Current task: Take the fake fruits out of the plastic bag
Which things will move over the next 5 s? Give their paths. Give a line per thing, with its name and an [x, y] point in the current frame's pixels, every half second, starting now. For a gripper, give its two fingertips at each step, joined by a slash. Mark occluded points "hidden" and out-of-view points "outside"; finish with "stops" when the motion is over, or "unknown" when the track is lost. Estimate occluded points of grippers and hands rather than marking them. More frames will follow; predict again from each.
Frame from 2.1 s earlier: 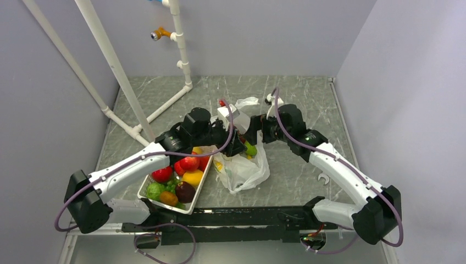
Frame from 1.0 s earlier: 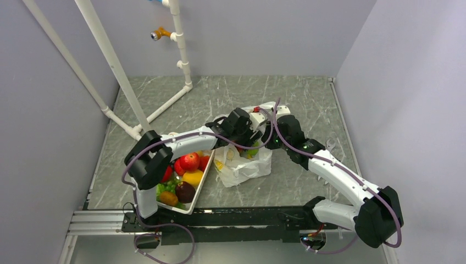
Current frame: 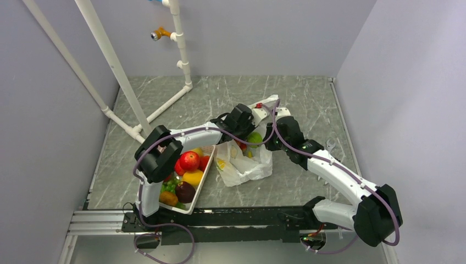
white plastic bag: [245, 148] [248, 150] [248, 152] [248, 152] [248, 152] [247, 152] [247, 152] [244, 152] [240, 150] [248, 150] [256, 150]
bunch of small red fruits: [243, 141] [243, 142] [244, 147] [245, 142] [239, 137] [195, 153] [177, 170] [172, 177] stops
yellow pear: hidden hidden hidden [243, 160] [243, 160] [243, 160] [243, 160] [243, 161] [245, 161] [246, 152] [248, 150]
yellow banana: [248, 156] [252, 158] [253, 162] [253, 163] [253, 163] [253, 163] [253, 163] [253, 163] [254, 160] [261, 148] [260, 148]
round green fruit: [254, 139] [253, 143] hidden hidden hidden [236, 149] [236, 149] [236, 149] [234, 147] [230, 147] [233, 144]
robot's left gripper: [249, 131]/[249, 132] [247, 135]/[247, 135] [252, 144]/[252, 144] [254, 118]/[254, 118] [246, 113]/[246, 113] [192, 131]/[192, 131] [175, 151]/[175, 151] [166, 151]/[178, 149] [175, 141]/[193, 140] [213, 147]/[221, 152] [242, 154]/[245, 167]
robot's right gripper: [263, 140]/[266, 140] [263, 140]/[265, 140] [260, 137]/[262, 137] [261, 138]/[263, 138] [265, 137]/[267, 137] [266, 138]/[267, 137] [266, 139]/[267, 139] [265, 137]/[266, 137] [265, 122]/[266, 121] [254, 126]/[260, 124] [263, 138]/[283, 134]

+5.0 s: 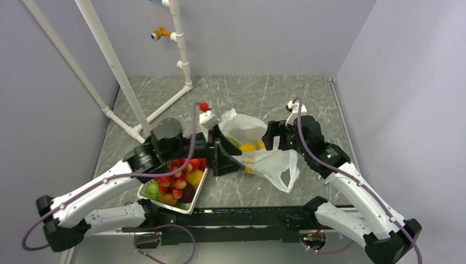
white plastic bag: [256, 150] [258, 150] [253, 147] [248, 139] [249, 139] [253, 142] [253, 140] [255, 146] [257, 150] stops
yellow pear: [248, 150] hidden hidden [246, 143] [256, 137] [259, 140] [259, 138] [256, 140] [256, 139] hidden hidden
round green fruit: [233, 144] hidden hidden [234, 133] [248, 131] hidden hidden hidden [249, 136] hidden hidden
robot's left gripper: [242, 153]/[246, 167] [254, 147]/[266, 157] [240, 140]/[254, 146] [230, 128]/[242, 129] [230, 134]/[241, 136] [246, 147]/[257, 151] [247, 149]/[258, 152] [241, 142]/[253, 147] [234, 138]/[245, 141] [238, 136]/[249, 139] [242, 154]/[252, 159]
robot's right gripper: [263, 138]/[284, 134] [279, 145]/[300, 149] [271, 150]/[286, 158] [272, 135]/[273, 136] [260, 151]/[261, 151] [264, 154]/[281, 157] [268, 136]/[285, 133] [253, 153]/[253, 152] [255, 144]/[255, 144] [260, 158]/[260, 158] [256, 159]/[262, 159]

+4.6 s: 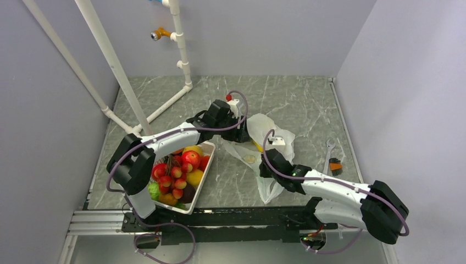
white plastic bag: [260, 152] [259, 152] [259, 151] [259, 151] [259, 150] [263, 149] [265, 147] [265, 146] [264, 142] [262, 142] [258, 148]
yellow pear: hidden hidden hidden [257, 141] [262, 139] [265, 136] [266, 135] [267, 133] [266, 133] hidden [255, 140]
yellow banana: [258, 147] [258, 147] [260, 147] [262, 146] [270, 144] [272, 142] [273, 142] [273, 141] [273, 139] [272, 139] [266, 142]
robot's left gripper: [239, 137]/[250, 140] [244, 156]/[254, 162] [245, 163]/[256, 172] [251, 158]/[261, 165] [257, 139]/[264, 142] [260, 138]/[271, 142] [256, 136]/[271, 142] [253, 130]/[271, 136] [260, 125]/[277, 131] [258, 129]/[271, 133] [249, 137]/[261, 142]
robot's right gripper: [260, 166]/[260, 166] [254, 153]/[267, 152] [261, 151]/[283, 146] [270, 139]/[284, 134] [274, 132]/[275, 132] [276, 131]/[277, 131] [279, 134]/[279, 134] [278, 134]/[278, 134] [278, 133]/[279, 133] [277, 135]/[277, 135] [271, 136]/[271, 136]

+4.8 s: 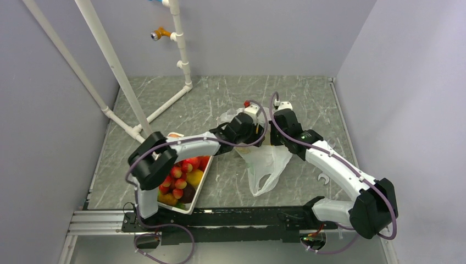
yellow pear: [258, 136] [251, 149] [245, 160] [236, 165] [223, 157] [205, 149] [197, 151] [205, 150] stops
yellow banana: [268, 141] [263, 143] [261, 143] [261, 143] [264, 146] stops
robot's left gripper: [251, 133]/[263, 137] [246, 145]/[258, 149] [244, 159]/[255, 163] [244, 168]/[254, 175] [241, 156]/[248, 167] [198, 150]/[212, 157] [194, 143]/[209, 142] [199, 146]/[214, 144] [196, 147]/[212, 146] [194, 146]/[215, 145] [192, 140]/[213, 140]
robot's right gripper: [273, 136]/[273, 136] [265, 135]/[266, 135] [264, 133]/[264, 133] [267, 124]/[267, 124] [273, 139]/[273, 139] stops

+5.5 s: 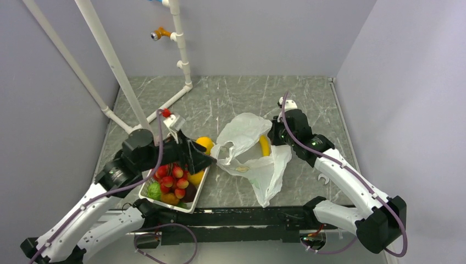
white plastic bag: [253, 154] [256, 154] [259, 155] [261, 156] [258, 159] [258, 161] [257, 162] [253, 160] stops
yellow banana: [264, 147] [265, 147] [265, 148] [266, 151] [264, 156] [265, 159] hidden hidden hidden [254, 157] [254, 156]
robot's left gripper: [206, 149]/[217, 159] [252, 170]/[260, 185] [246, 148]/[257, 154] [249, 143]/[259, 148] [243, 147]/[257, 155] [248, 145]/[259, 151] [252, 161]/[260, 165] [259, 153]/[266, 157] [251, 154]/[259, 159] [251, 152]/[263, 157] [247, 150]/[260, 155]
robot's right gripper: [269, 134]/[269, 134] [267, 135]/[268, 135] [269, 137]/[269, 137] [272, 149]/[272, 149] [263, 167]/[278, 169] [270, 164]/[282, 167] [275, 168]/[276, 168] [268, 166]/[268, 166] [266, 154]/[267, 154] [265, 170]/[276, 172] [264, 169]/[275, 171]

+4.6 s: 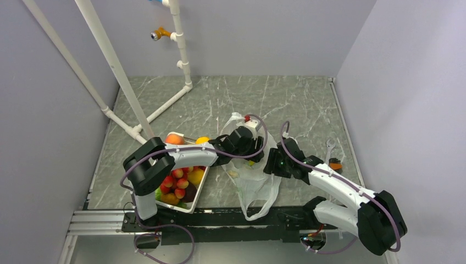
white plastic bag: [251, 163] [251, 163] [251, 162] [255, 160] [258, 156] stops
yellow banana: [254, 157] [253, 156] [253, 155] [259, 159] [246, 169] [202, 162] [190, 150] [193, 149] [194, 152] [192, 153] [186, 156]
robot's left gripper: [252, 151]/[263, 155] [247, 151]/[260, 156] [251, 155]/[255, 157] [254, 167]/[257, 169] [240, 181]/[241, 184] [194, 174]/[198, 177] [184, 159]/[189, 160] [190, 156]/[195, 157] [193, 160]/[197, 160] [188, 161]/[192, 161] [183, 164]/[190, 164]
robot's right gripper: [265, 170]/[275, 172] [264, 168]/[275, 170] [265, 166]/[276, 167] [269, 152]/[279, 154] [278, 145]/[287, 147] [276, 145]/[285, 147] stops

